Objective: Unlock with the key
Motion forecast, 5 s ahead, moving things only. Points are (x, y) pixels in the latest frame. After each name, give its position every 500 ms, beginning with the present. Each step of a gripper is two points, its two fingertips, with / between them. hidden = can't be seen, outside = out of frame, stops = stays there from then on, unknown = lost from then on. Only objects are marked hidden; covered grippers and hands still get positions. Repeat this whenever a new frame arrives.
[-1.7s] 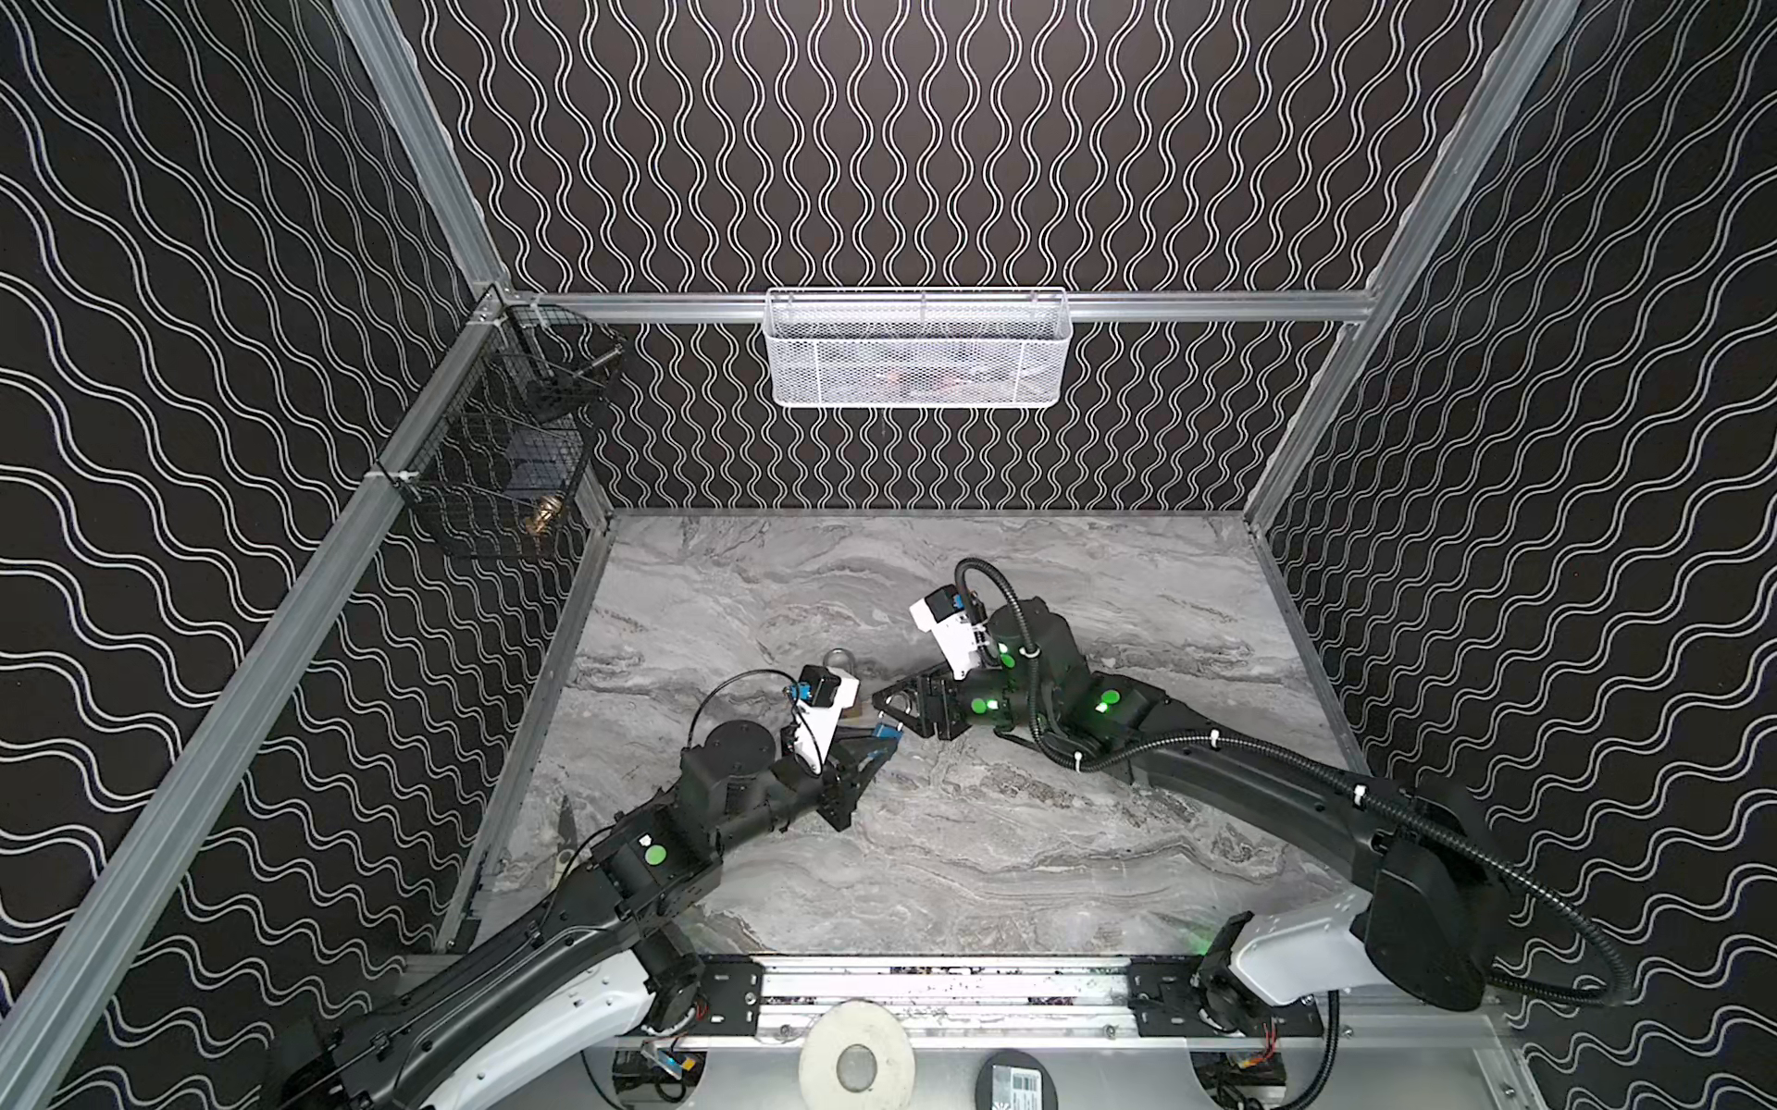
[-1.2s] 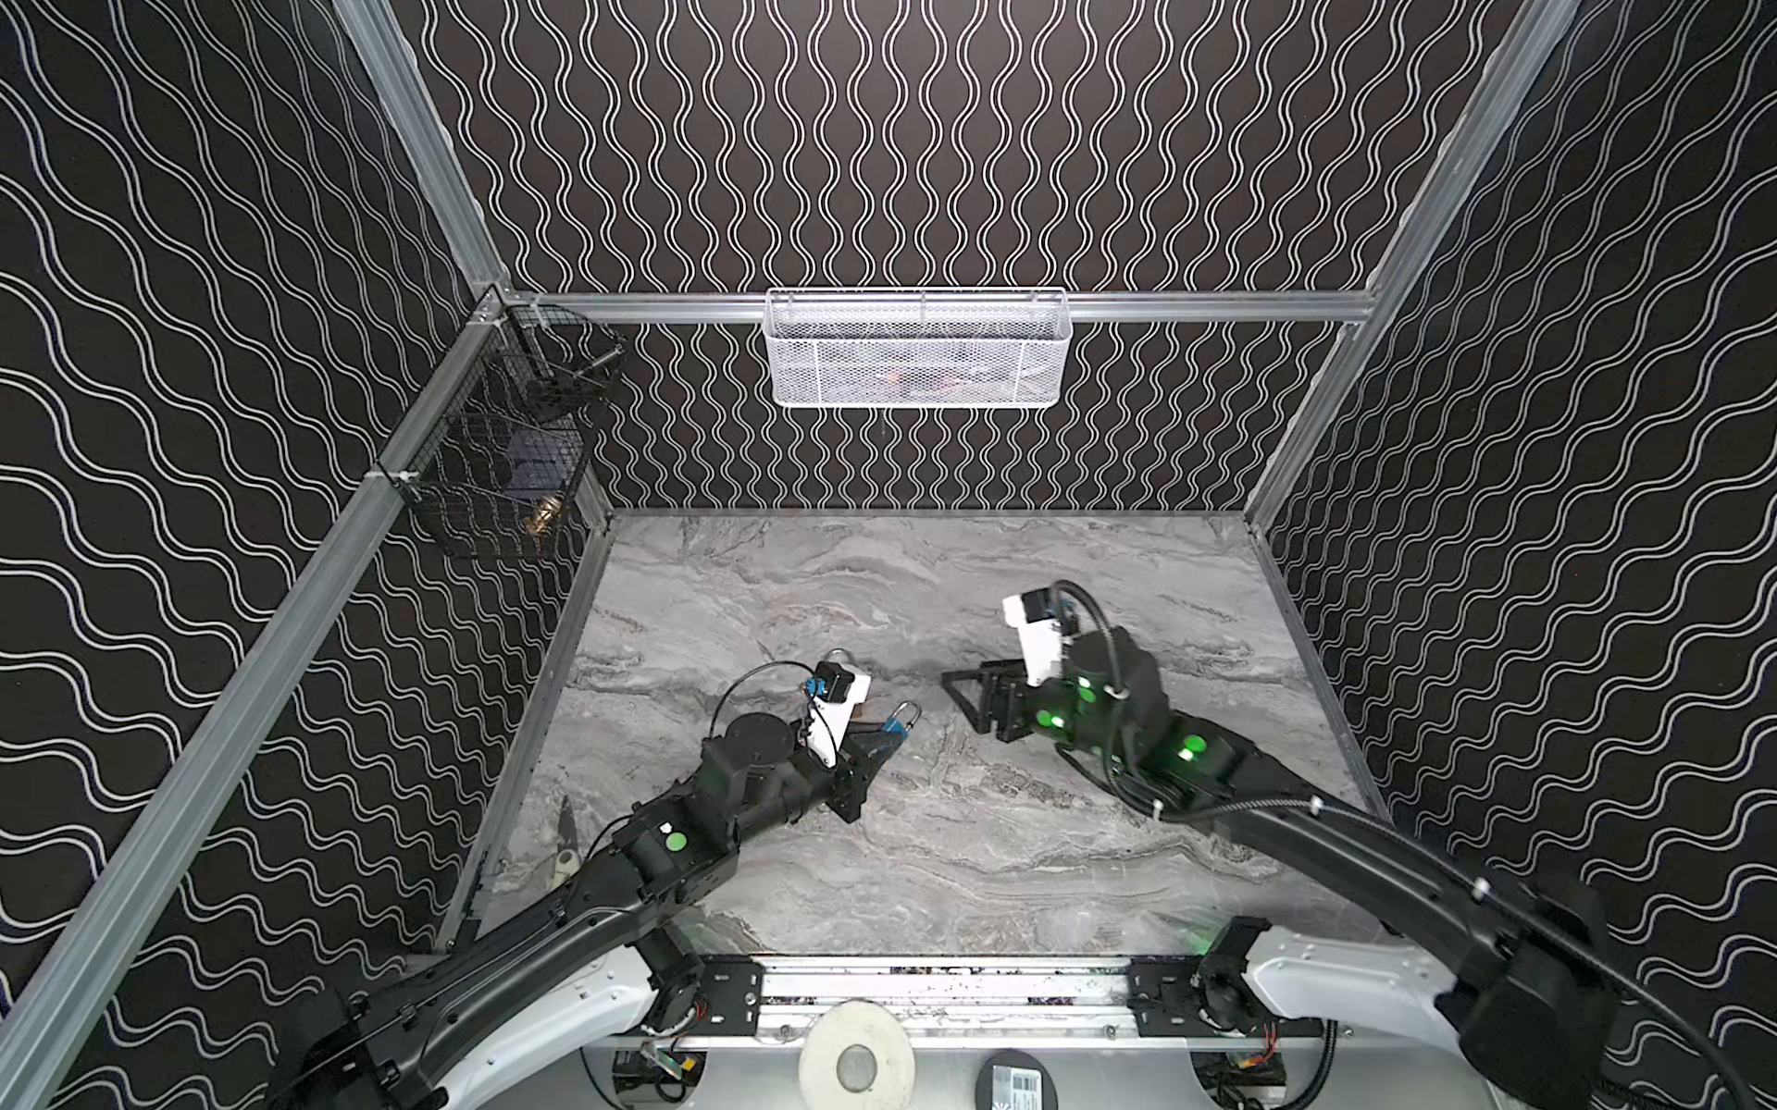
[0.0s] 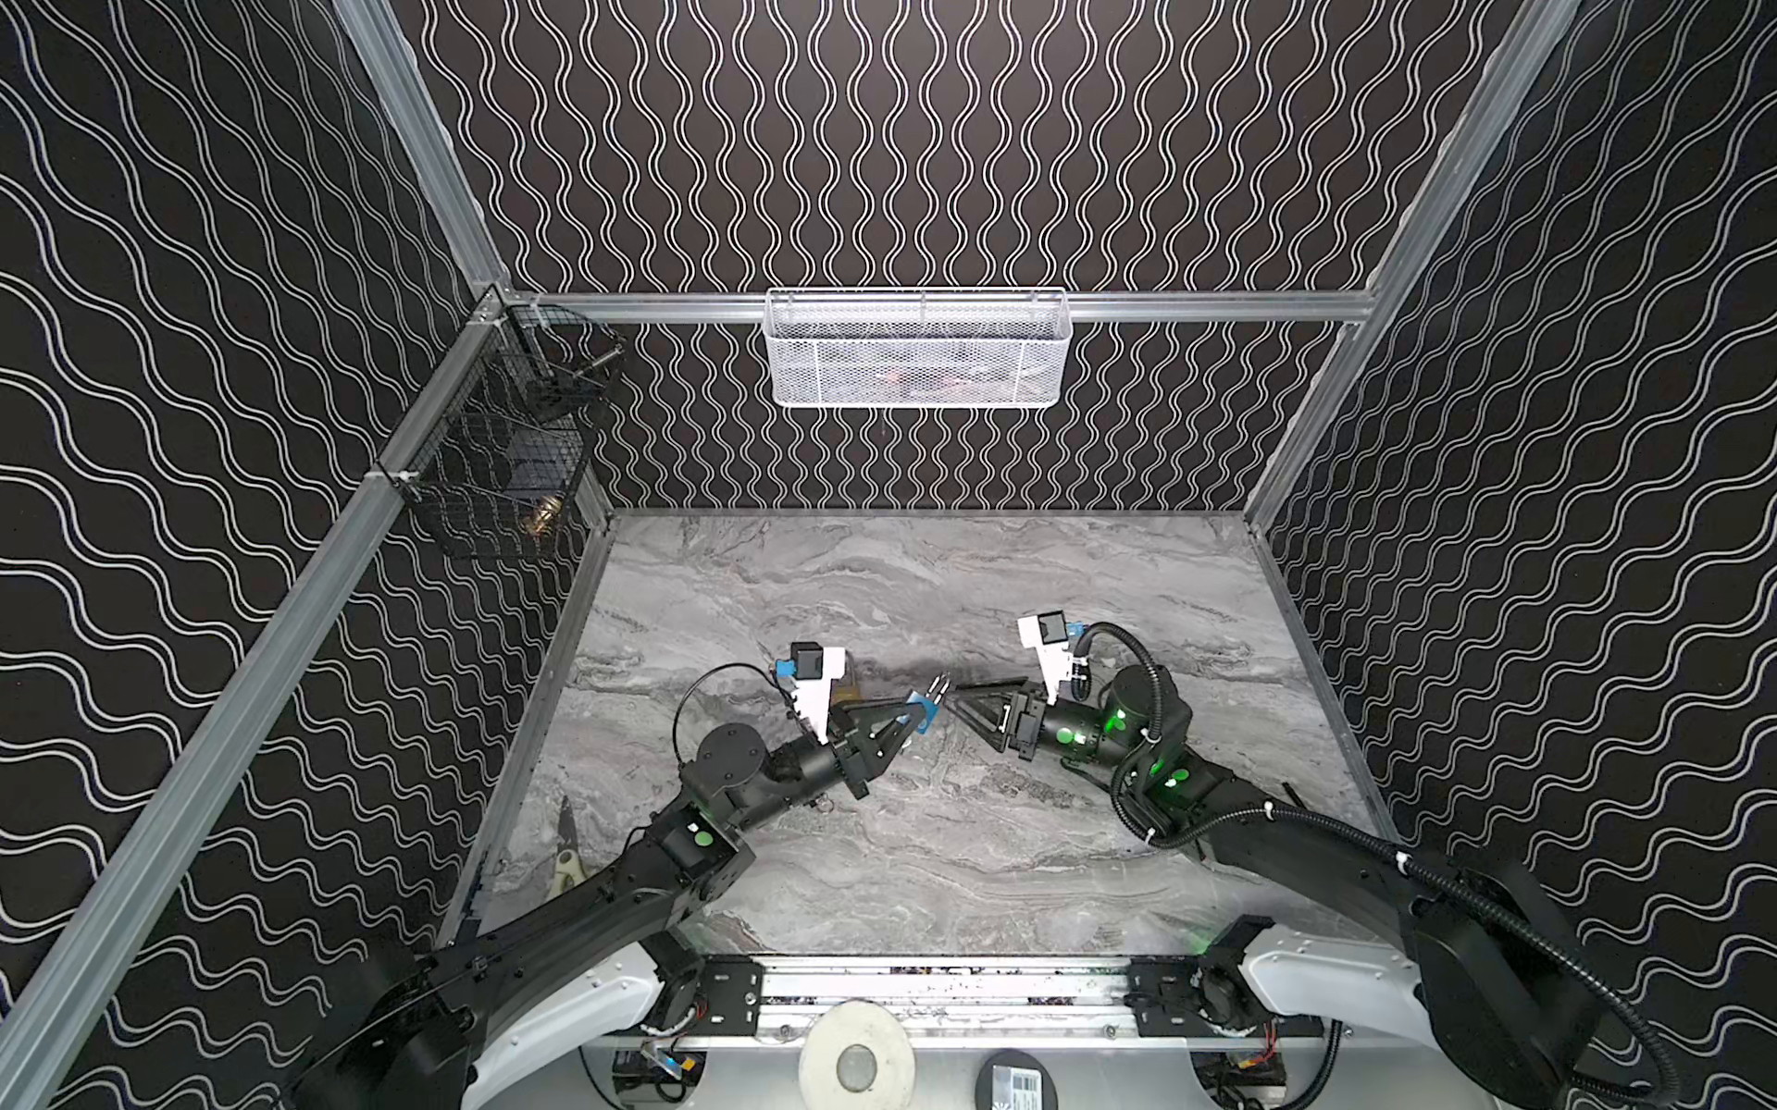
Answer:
small blue padlock: (927, 702) (922, 697) (917, 693) (914, 692) (916, 694) (916, 693) (915, 677) (915, 661) (939, 630) (954, 607) (955, 600)
left gripper: (914, 702)/(925, 716) (908, 697)/(919, 711) (903, 693)/(914, 707) (900, 691)/(911, 705) (900, 691)/(911, 705) (900, 693)/(911, 706) (901, 674)/(911, 690) (904, 655)/(913, 672) (933, 622)/(941, 639) (952, 601)/(959, 620) (959, 587)/(964, 610)
right gripper: (950, 688)/(947, 702) (948, 688)/(945, 704) (945, 686)/(942, 703) (940, 681)/(937, 698) (936, 672)/(930, 689) (936, 663)/(927, 682) (933, 654)/(926, 671) (933, 649)/(928, 662) (983, 681)/(983, 692) (1015, 698)/(1015, 707) (1019, 693)/(1019, 703)

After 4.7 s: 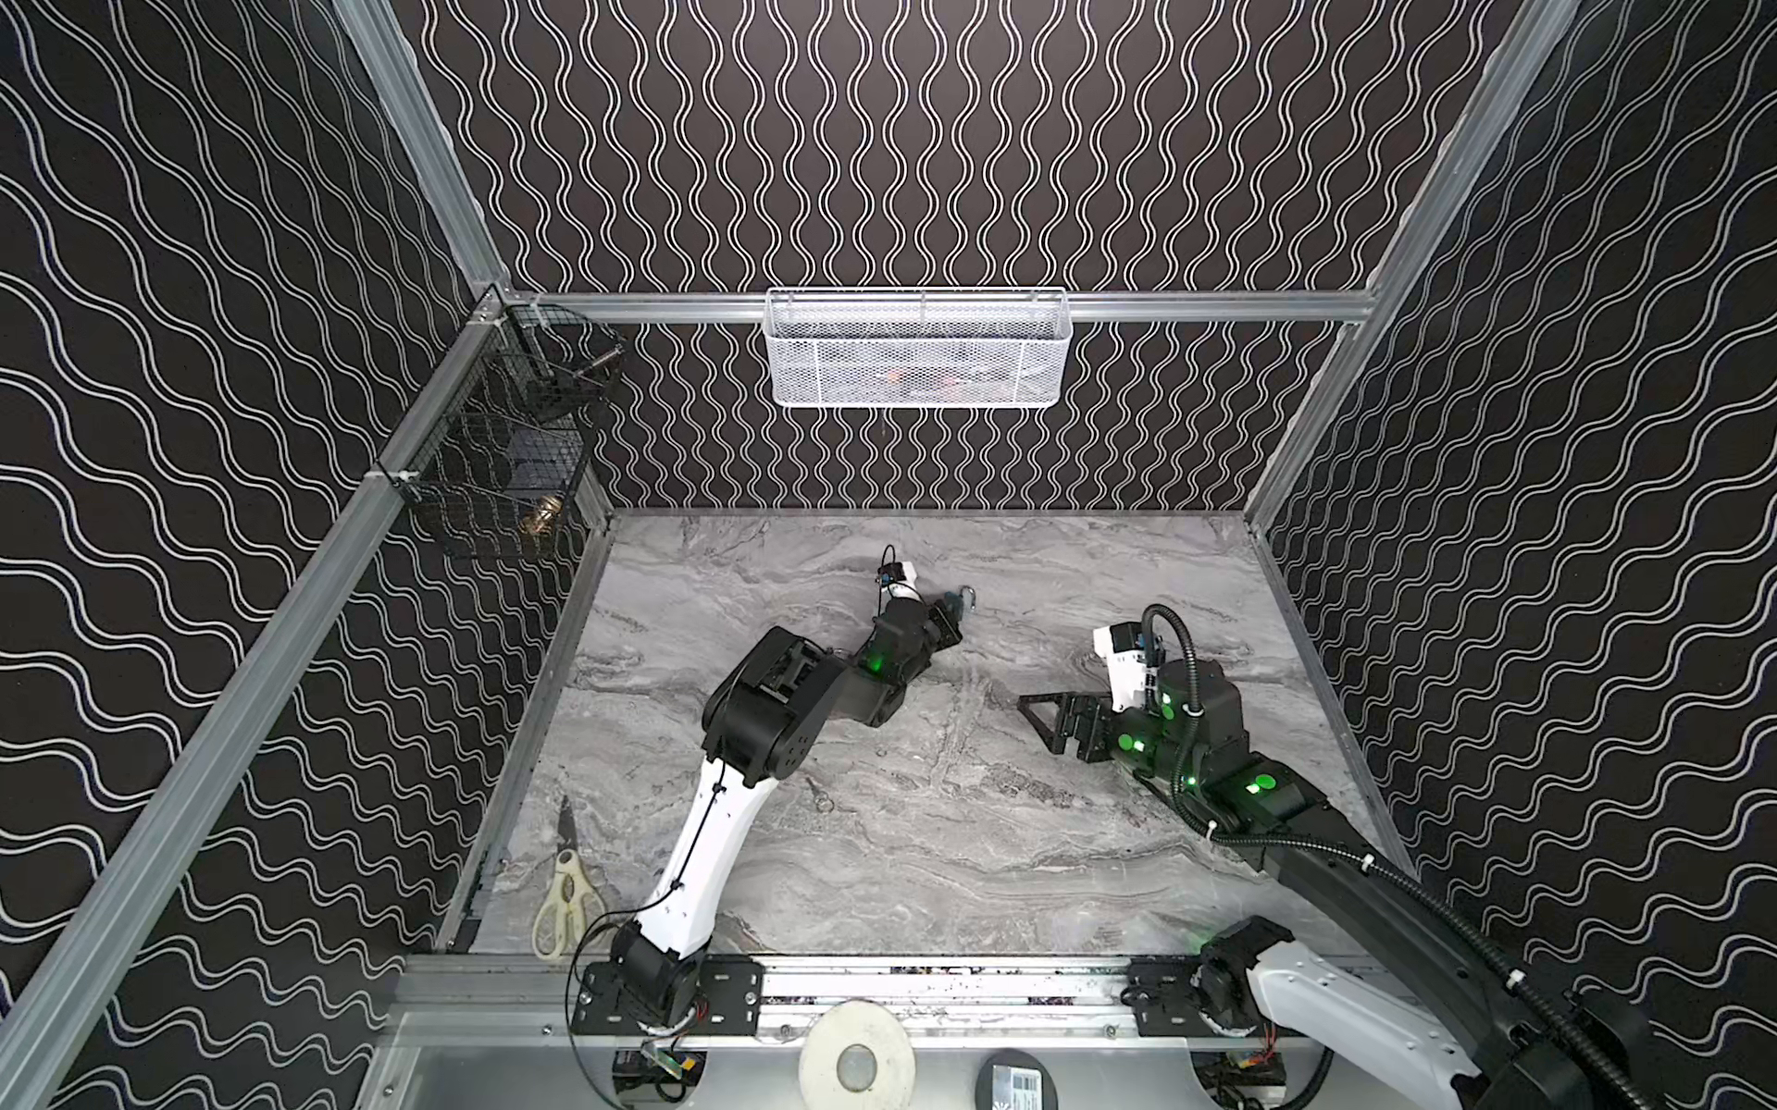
left gripper: (955, 594)/(961, 613) (960, 583)/(966, 608) (944, 589)/(950, 619) (777, 726)/(800, 741) (683, 765)/(710, 770) (656, 780)/(684, 778) (655, 783)/(680, 780) (675, 787)/(700, 786) (718, 795)/(743, 804) (734, 790)/(761, 801) (737, 790)/(765, 801)
right gripper: (1019, 697)/(1019, 705) (1019, 692)/(1019, 703) (1009, 713)/(1010, 725) (863, 799)/(881, 818) (815, 803)/(839, 830) (799, 809)/(827, 834) (801, 808)/(829, 835) (818, 805)/(844, 831) (846, 796)/(869, 819) stops

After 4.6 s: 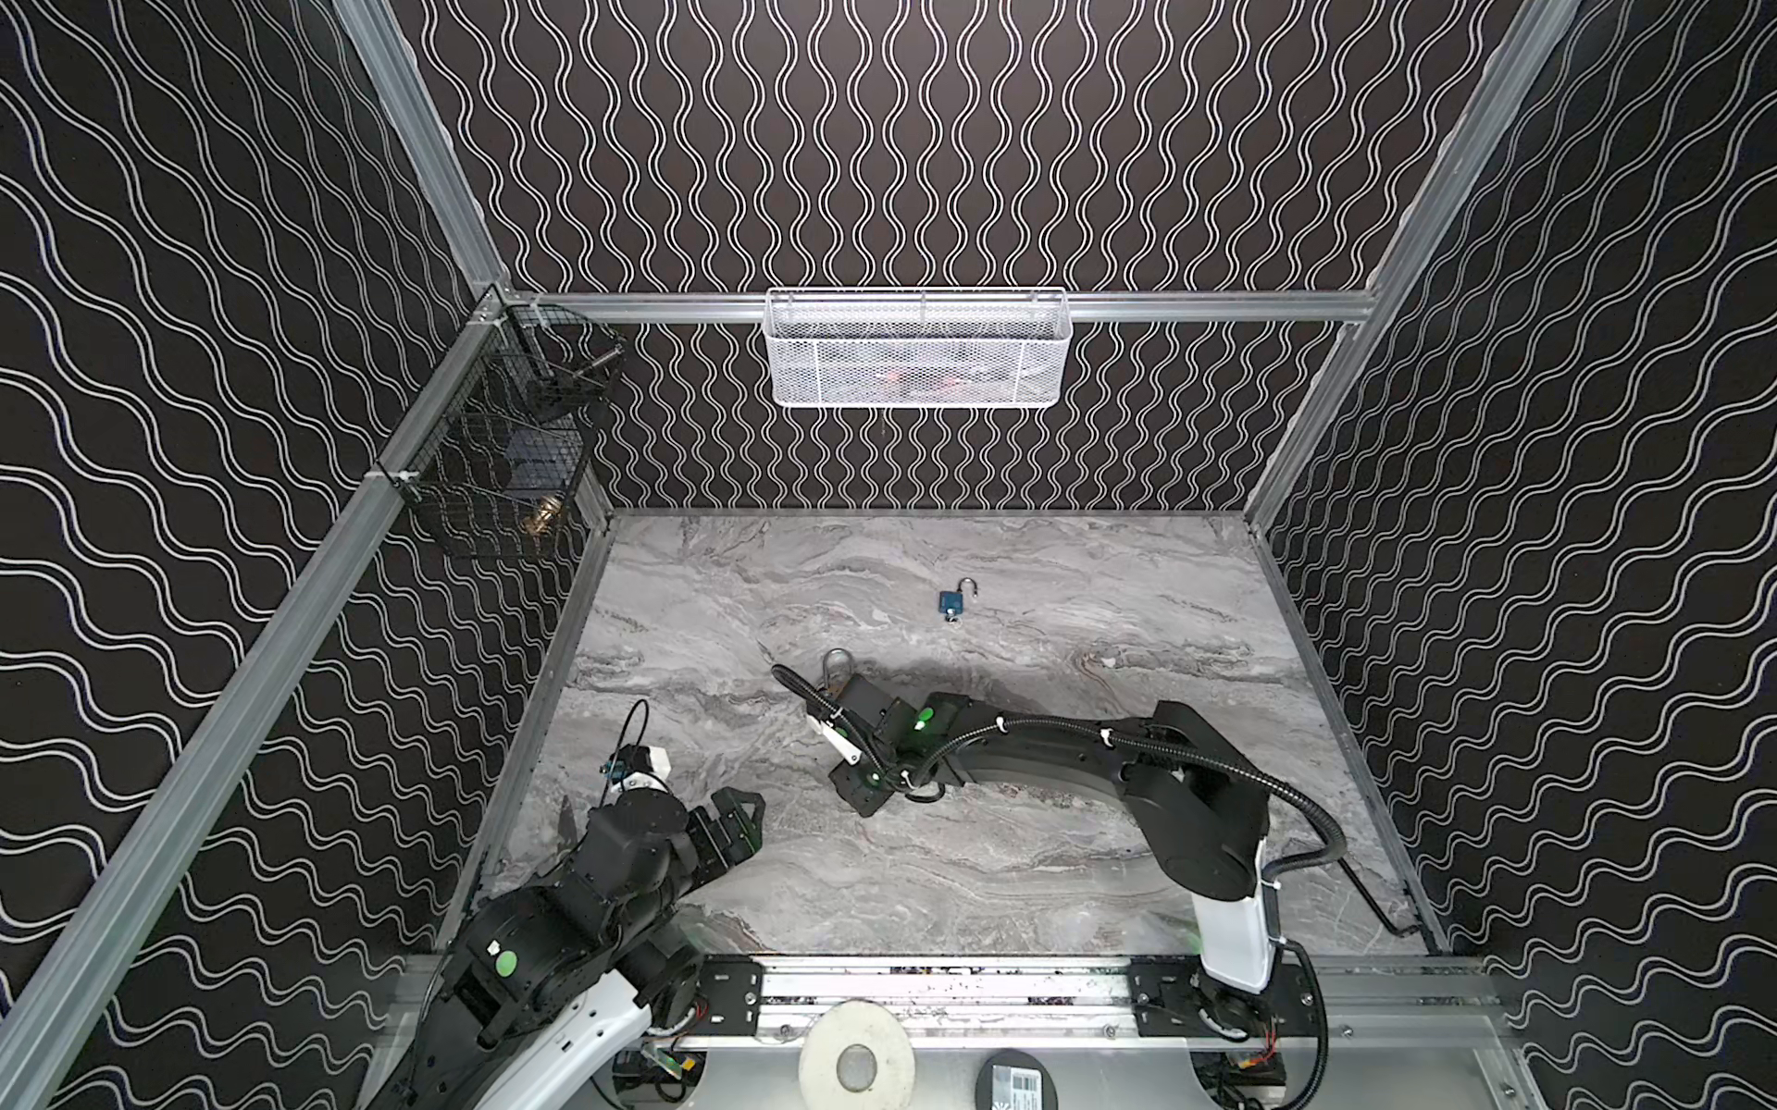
left gripper: (736, 788)/(764, 799) (738, 790)/(765, 801) (741, 789)/(768, 800) (770, 781)/(800, 790) (842, 732)/(839, 771) (877, 705)/(883, 755) (886, 699)/(893, 751) (880, 692)/(890, 738) (878, 696)/(886, 738) (887, 697)/(895, 745) (891, 689)/(897, 734)
right gripper: (841, 791)/(863, 813) (845, 789)/(863, 809) (847, 788)/(863, 808) (866, 769)/(880, 786) (883, 756)/(895, 773) (894, 746)/(905, 763) stops

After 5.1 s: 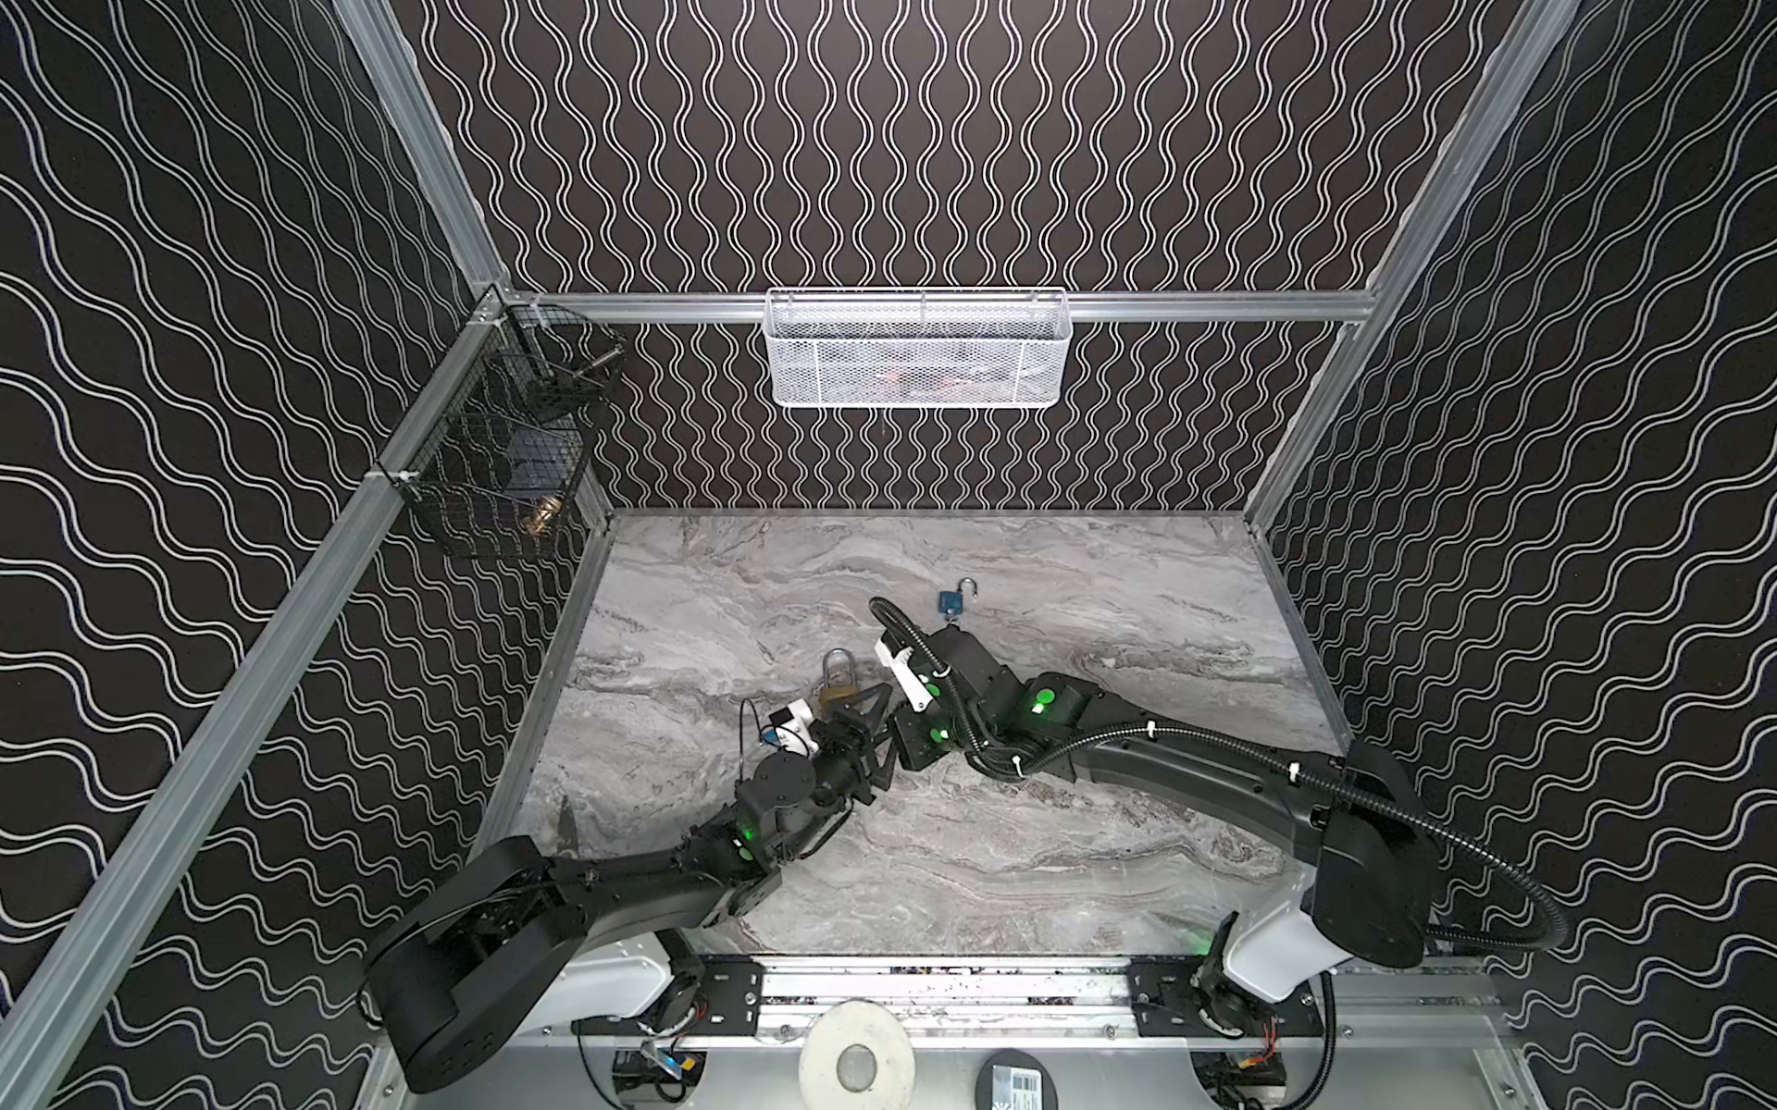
left gripper: (891, 688)/(897, 733) (886, 695)/(892, 728) (886, 702)/(888, 721) (883, 700)/(886, 715) (880, 697)/(886, 708) (880, 691)/(886, 702) (883, 701)/(888, 710) (906, 710)/(909, 718) (908, 706)/(911, 715) stops
right gripper: (900, 755)/(911, 771) (903, 755)/(914, 773) (905, 755)/(916, 774) (905, 757)/(916, 774) (907, 756)/(919, 774) (913, 752)/(927, 772) (937, 731)/(940, 743) (913, 722)/(910, 733) stops

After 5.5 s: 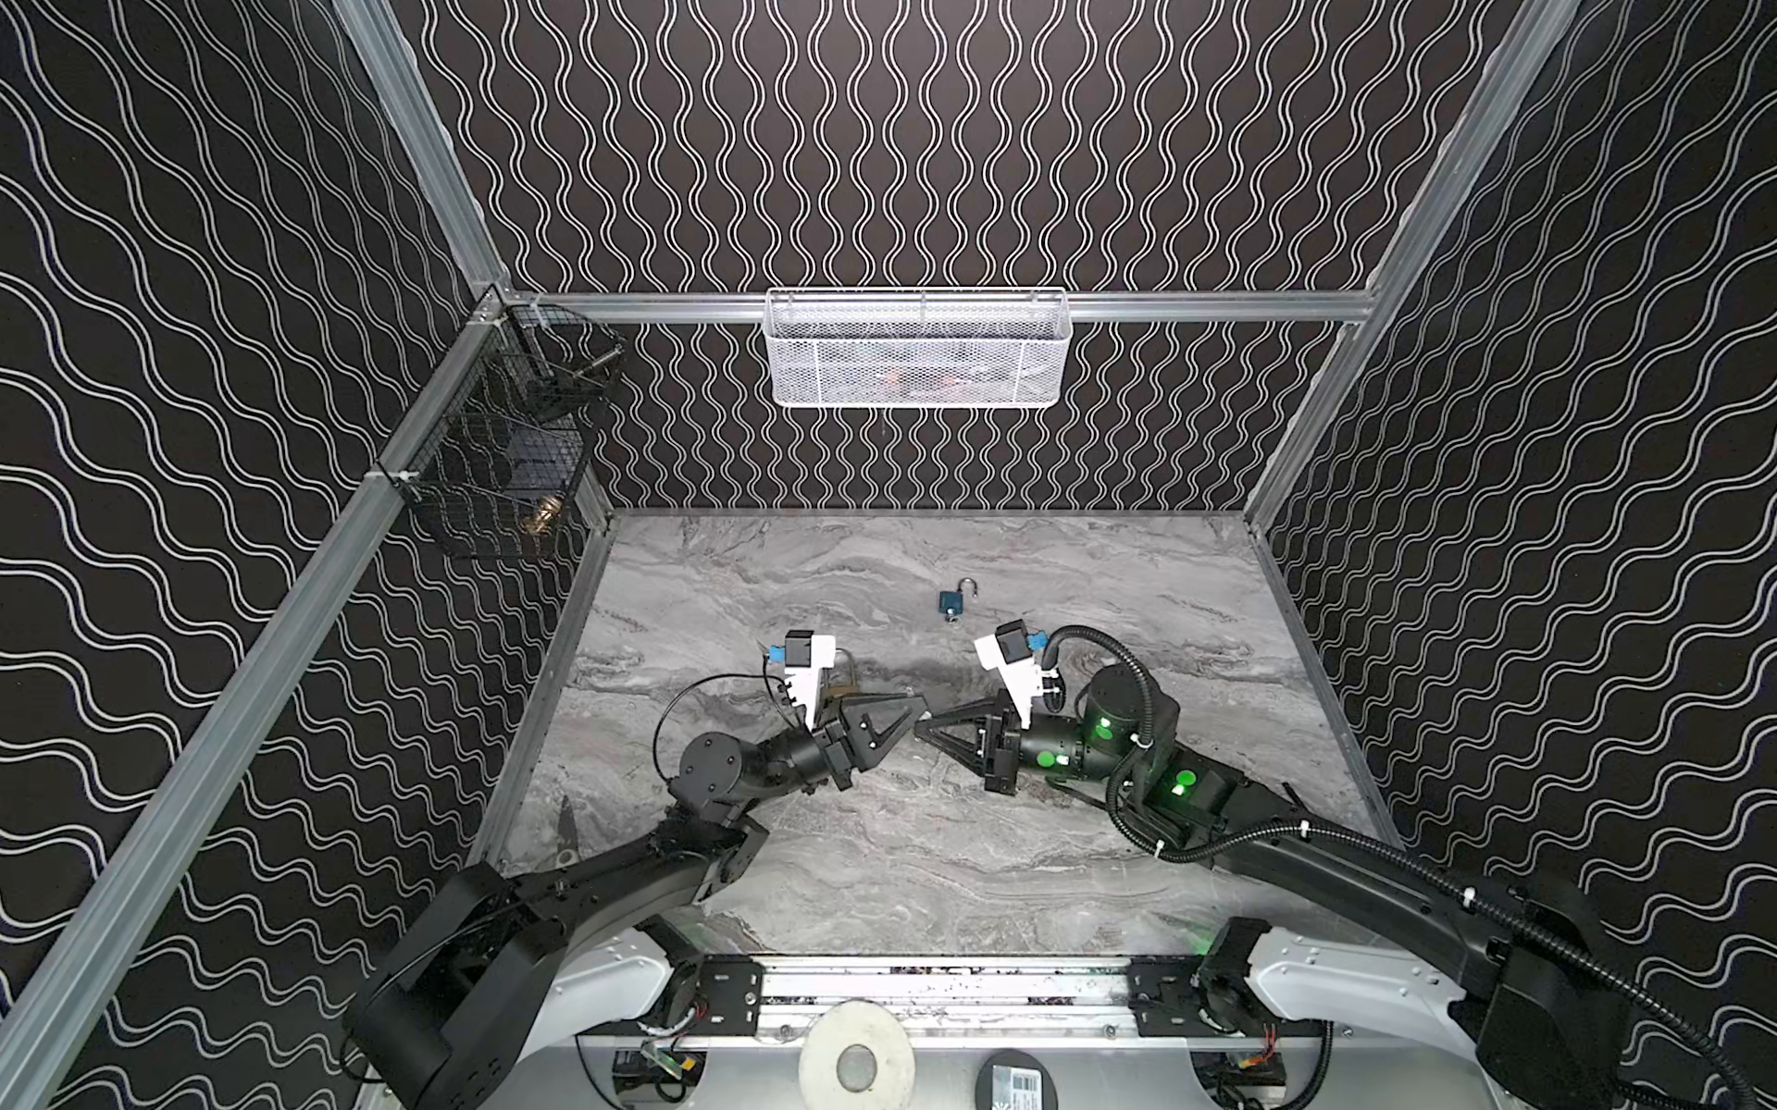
brass padlock: (839, 688) (839, 688) (839, 688) (839, 688) (839, 688) (839, 688) (850, 686) (862, 684) (869, 685) stops
small silver key: (916, 702) (919, 705) (955, 727) (972, 738) (969, 744) (963, 744) (948, 746) (933, 748) (922, 746) stops
left gripper: (922, 694)/(925, 705) (911, 677)/(922, 716) (886, 635)/(894, 683) (841, 702)/(888, 694) (811, 710)/(875, 705) (816, 708)/(863, 702) (842, 697)/(877, 706) (867, 687)/(891, 709) (880, 685)/(900, 713) stops
right gripper: (919, 719)/(916, 730) (925, 713)/(925, 727) (958, 738)/(958, 749) (975, 752)/(975, 763) (972, 758)/(972, 769) (969, 760)/(969, 771) (954, 762)/(954, 773) (939, 763)/(939, 774) (927, 760)/(927, 771) (916, 753)/(918, 765) (914, 752)/(914, 763)

